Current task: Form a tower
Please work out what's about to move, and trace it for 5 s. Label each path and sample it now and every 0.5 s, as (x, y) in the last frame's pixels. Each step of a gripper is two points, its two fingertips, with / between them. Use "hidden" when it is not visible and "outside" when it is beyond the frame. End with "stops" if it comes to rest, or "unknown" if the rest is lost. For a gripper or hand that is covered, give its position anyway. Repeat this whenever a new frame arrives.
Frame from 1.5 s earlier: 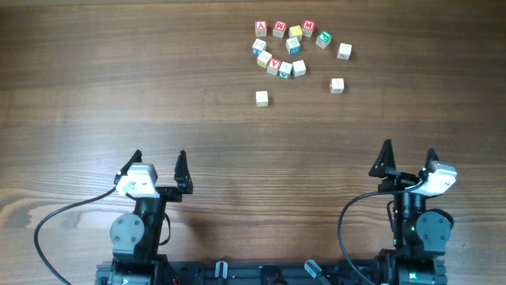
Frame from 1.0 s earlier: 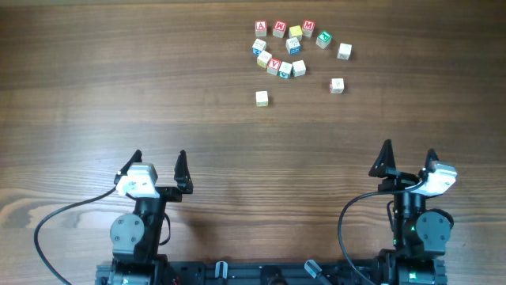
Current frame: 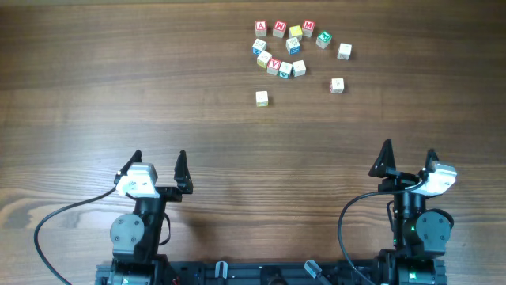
robot's left gripper: (141, 151)/(182, 152) (156, 144)/(197, 155) (162, 88)/(203, 95) (201, 55)/(231, 45) (241, 47)/(273, 32) (247, 62)/(276, 49) (256, 57)/(269, 51) (246, 69)/(267, 62) (251, 71)/(260, 68) (253, 60)/(262, 57) (279, 119)/(289, 118)

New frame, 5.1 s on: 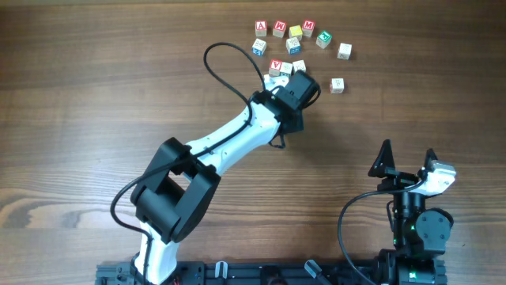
robot's left gripper: (277, 121)/(287, 120) (266, 111)/(276, 109) (258, 115)/(287, 113) (235, 91)/(268, 85) (249, 98)/(270, 98) (252, 95)/(261, 95) (272, 101)/(281, 101) (267, 112)/(276, 112) (267, 109)/(277, 108) (265, 108)/(277, 107) (261, 112)/(278, 111)

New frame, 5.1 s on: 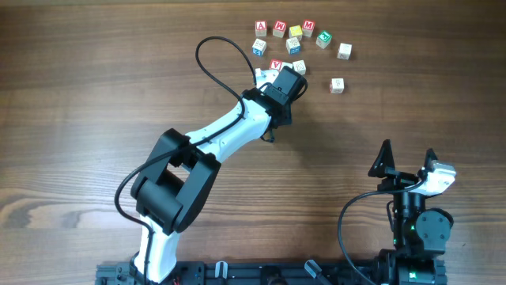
robot's left gripper: (260, 112)/(280, 111) (260, 112)/(280, 111) (259, 115)/(280, 114) (264, 115)/(276, 114) (264, 115)/(275, 114) (262, 114)/(278, 114) (254, 113)/(288, 113) (256, 91)/(295, 91) (256, 91)/(295, 91) (262, 97)/(299, 97) (260, 105)/(295, 103)

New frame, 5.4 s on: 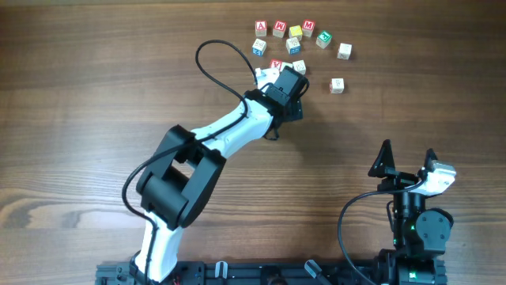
robot's left gripper: (257, 111)/(291, 105) (258, 112)/(289, 107) (261, 111)/(284, 109) (263, 112)/(281, 110) (264, 113)/(278, 112) (266, 112)/(276, 112) (261, 112)/(280, 112) (261, 109)/(283, 109) stops

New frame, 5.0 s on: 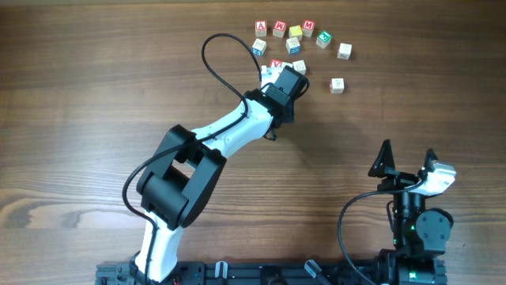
robot's left gripper: (266, 107)/(281, 107) (260, 109)/(284, 109) (265, 113)/(279, 113) (266, 113)/(277, 113) (262, 112)/(279, 113) (255, 112)/(286, 113) (250, 102)/(288, 102) (277, 91)/(315, 91) (316, 116)/(316, 116) (300, 116)/(300, 116) (296, 115)/(296, 115)

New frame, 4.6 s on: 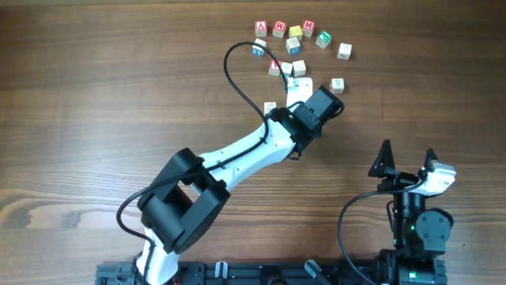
robot's left gripper: (299, 115)/(299, 115) (295, 114)/(295, 114) (287, 113)/(287, 113) (284, 114)/(284, 114) (281, 112)/(281, 112) (281, 112)/(281, 112) (280, 113)/(280, 113) (280, 113)/(280, 113) (282, 110)/(282, 110) (294, 96)/(297, 95) (224, 101)/(261, 86)

